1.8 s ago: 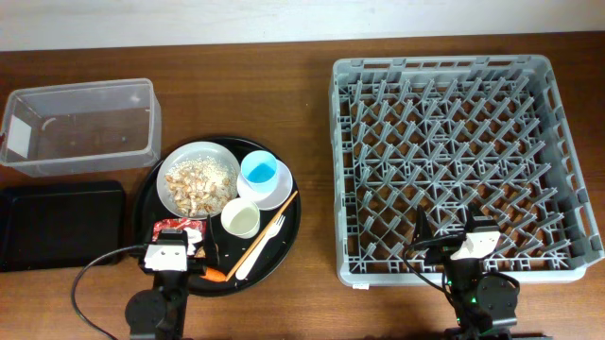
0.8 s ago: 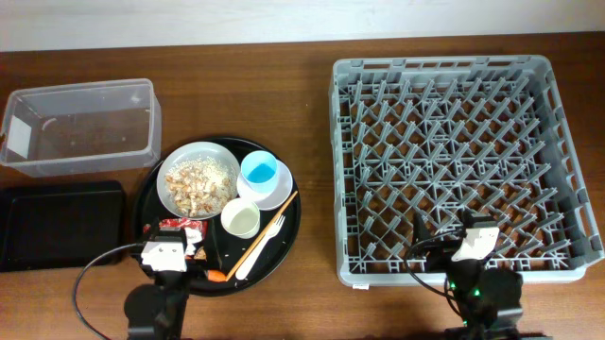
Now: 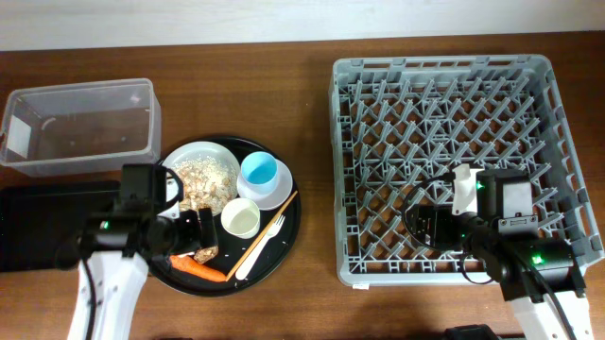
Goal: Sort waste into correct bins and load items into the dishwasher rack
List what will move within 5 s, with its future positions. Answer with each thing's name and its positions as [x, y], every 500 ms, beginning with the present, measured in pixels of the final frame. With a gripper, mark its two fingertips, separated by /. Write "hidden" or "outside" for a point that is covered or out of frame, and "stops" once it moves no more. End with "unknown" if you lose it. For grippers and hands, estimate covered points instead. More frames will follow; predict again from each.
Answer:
crumpled white tissue: [188, 246] [188, 246] [188, 246] [121, 143] [106, 138] [96, 135] [96, 135] [96, 135] [96, 135] [96, 135] hidden
red wrapper: hidden hidden [176, 232] [176, 232] [176, 232] [178, 232] [177, 232] [176, 234] [180, 238] [181, 235] [157, 191]
robot's left gripper: [162, 243]/[211, 231] [165, 251]/[189, 240] [168, 218]/[168, 218] [107, 109]/[107, 109] [122, 179]/[153, 156] [155, 255]/[185, 231] [168, 234]/[168, 234] [156, 233]/[174, 217] [170, 240]/[173, 238] [155, 249]/[177, 229] [157, 215]/[157, 215]

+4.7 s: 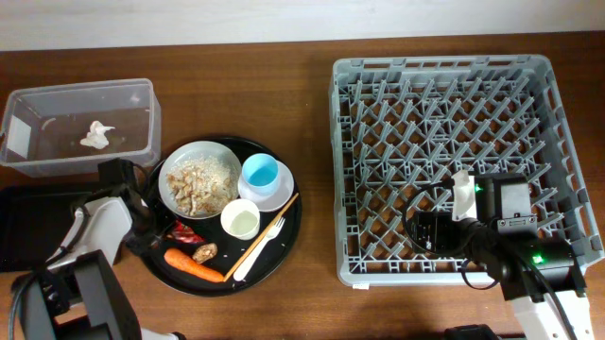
red wrapper: [181, 232] [140, 163] [116, 122] [119, 125] [120, 126] [120, 126] [120, 126] [120, 126] hidden hidden hidden
blue cup: [261, 173] [261, 173] [261, 173] [261, 173] [270, 161] [286, 143] [326, 149] [348, 161] [473, 147] [531, 182] [523, 192]
robot's left gripper: [161, 241]/[171, 231] [126, 146]/[126, 146] [79, 124]/[112, 105] [192, 155]/[235, 147] [240, 163]/[257, 162] [249, 161]/[249, 161] [322, 150]/[322, 150] [329, 158]/[333, 155] [202, 180]/[229, 172] [179, 187]/[206, 177] [179, 191]/[206, 180]
robot's right gripper: [409, 225]/[456, 224] [409, 225]/[456, 224] [409, 225]/[457, 224] [409, 225]/[457, 224] [409, 228]/[457, 227] [409, 223]/[456, 223] [353, 186]/[374, 156] [354, 184]/[362, 164] [462, 164]/[483, 166] [531, 193]/[553, 203] [508, 177]/[555, 202]

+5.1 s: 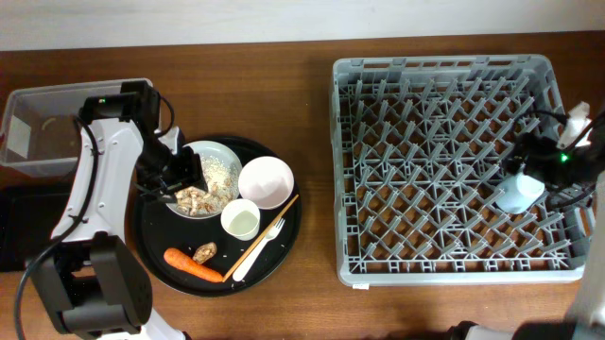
white cup: [240, 219] [240, 219] [281, 172] [324, 127] [337, 134] [351, 142] [494, 168] [566, 222] [562, 230] stops
robot's left gripper: [178, 198]/[206, 187] [205, 213]/[235, 212] [223, 203]/[223, 203] [311, 124]/[311, 124] [334, 138]/[334, 138] [336, 135]/[337, 139] [246, 159]/[258, 159] [245, 159]/[257, 159] [245, 159]/[257, 159] [194, 174]/[211, 172] [133, 179]/[151, 170]
robot's right gripper: [502, 164]/[550, 187] [410, 169]/[454, 165] [411, 170]/[453, 166] [366, 149]/[382, 113] [370, 159]/[368, 118] [356, 154]/[357, 135] [510, 172]/[536, 183] [562, 206]/[584, 224] [548, 199]/[580, 227] [366, 159]/[398, 144] [282, 173]/[307, 161]

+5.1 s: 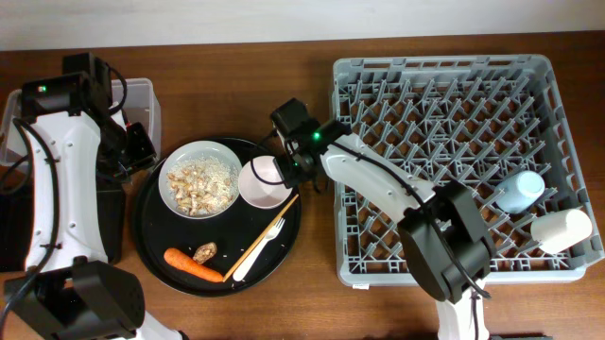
pink bowl: [266, 182] [269, 174] [456, 89] hidden hidden hidden hidden hidden [479, 111] stops
robot's right gripper: [284, 174]/[305, 164] [290, 178]/[290, 178] [481, 63]/[482, 63] [551, 82]/[551, 82] [502, 96]/[502, 96] [470, 121]/[502, 120] [483, 132]/[520, 141] [343, 154]/[391, 149] [249, 221]/[293, 222] [252, 211]/[290, 211] [259, 209]/[281, 209]

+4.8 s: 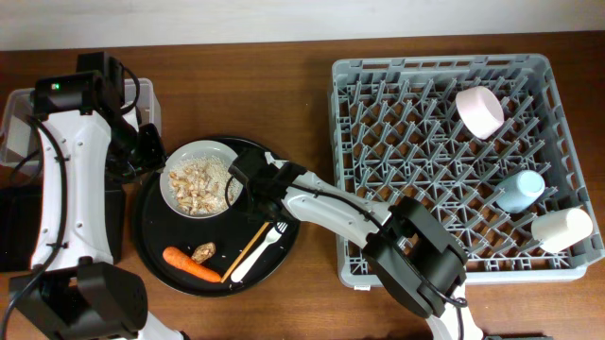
white plastic fork: [259, 252] [261, 250] [261, 250] [261, 250] [262, 248] [263, 246] [332, 188] [361, 207] [358, 221] stops
grey plate with food scraps: [202, 178] [203, 178] [203, 178] [202, 180] [199, 185] [196, 190] [196, 190] [196, 190] [196, 190] [195, 191] [193, 195]
carrot: [191, 264] [193, 265] [193, 265] [194, 267] [198, 272] [202, 277] [202, 277] [202, 277] [202, 277] [203, 278] [207, 280]
brown food scrap: [203, 253] [205, 253] [205, 253] [206, 255] [210, 258] [213, 262] stops
robot's right gripper: [258, 210]/[281, 211] [262, 203]/[292, 203] [255, 243]/[284, 244] [262, 243]/[275, 244] [263, 242]/[266, 242] [264, 243]/[265, 243] [360, 164]/[361, 164] [349, 204]/[359, 203] [286, 195]/[311, 192] [252, 236]/[268, 235] [256, 236]/[257, 236]

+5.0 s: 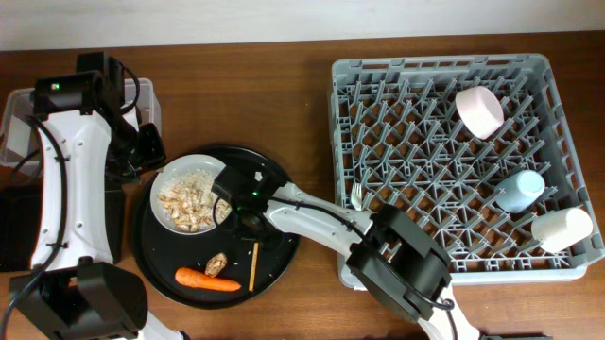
wooden chopstick: [257, 235] [315, 188] [335, 197] [347, 203] stops
grey plate with food scraps: [193, 195] [193, 195] [193, 195] [193, 195] [193, 195] [193, 195] [194, 196] [188, 208] [181, 220] [171, 227] [147, 230]
carrot: [207, 280] [207, 280] [207, 280] [207, 280] [207, 280] [207, 280] [204, 282] [202, 290] [206, 293] stops
robot's left gripper: [143, 178]/[162, 170] [143, 178]/[162, 170] [143, 177]/[162, 169] [175, 156]/[203, 148] [245, 180]/[267, 172] [227, 180]/[251, 172] [233, 185]/[241, 182] [231, 190]/[231, 190] [222, 209]/[222, 209] [212, 215]/[212, 215] [194, 215]/[194, 215]
robot's right gripper: [256, 236]/[257, 236] [317, 182]/[318, 182] [355, 201]/[358, 200] [439, 152]/[480, 157] [457, 156]/[496, 163] [453, 160]/[492, 167] [453, 160]/[492, 167] [453, 161]/[492, 168] [454, 164]/[493, 172] stops

